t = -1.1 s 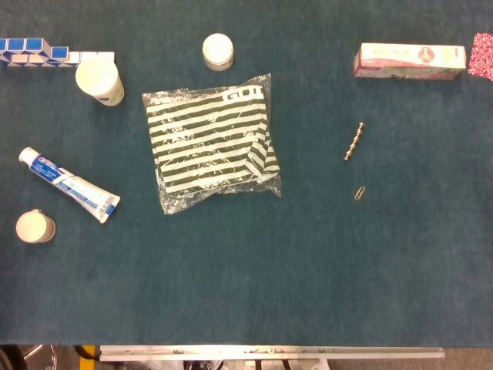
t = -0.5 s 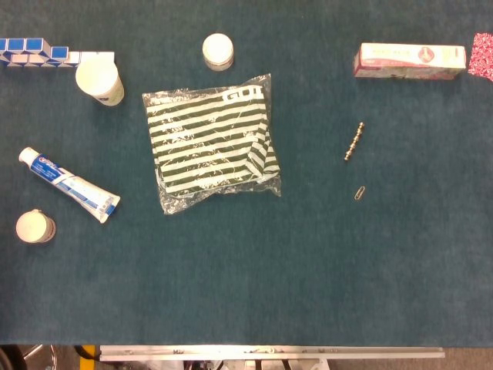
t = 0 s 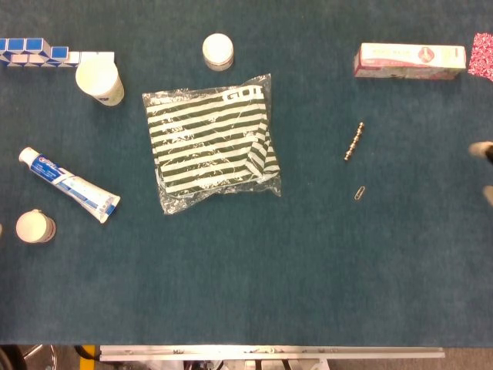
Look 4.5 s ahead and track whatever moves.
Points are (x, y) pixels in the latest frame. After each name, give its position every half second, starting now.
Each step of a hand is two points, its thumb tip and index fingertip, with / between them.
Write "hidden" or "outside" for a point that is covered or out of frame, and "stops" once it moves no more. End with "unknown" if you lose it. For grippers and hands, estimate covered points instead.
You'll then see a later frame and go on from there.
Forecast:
metallic magnetic bead stick: (354, 141) (354, 141) (354, 141) (354, 141) (354, 141) (354, 141) (354, 141) (357, 142) (363, 160) (366, 183)
five-fingered robot hand: (486, 190)/(472, 150) (395, 171)/(377, 146) (357, 159)/(345, 144) (350, 156)/(341, 145) (349, 155)/(342, 145) (350, 154)/(344, 146) (350, 153)/(346, 146) (351, 156)/(348, 148) (358, 172)/(355, 164) (363, 191)/(360, 183)

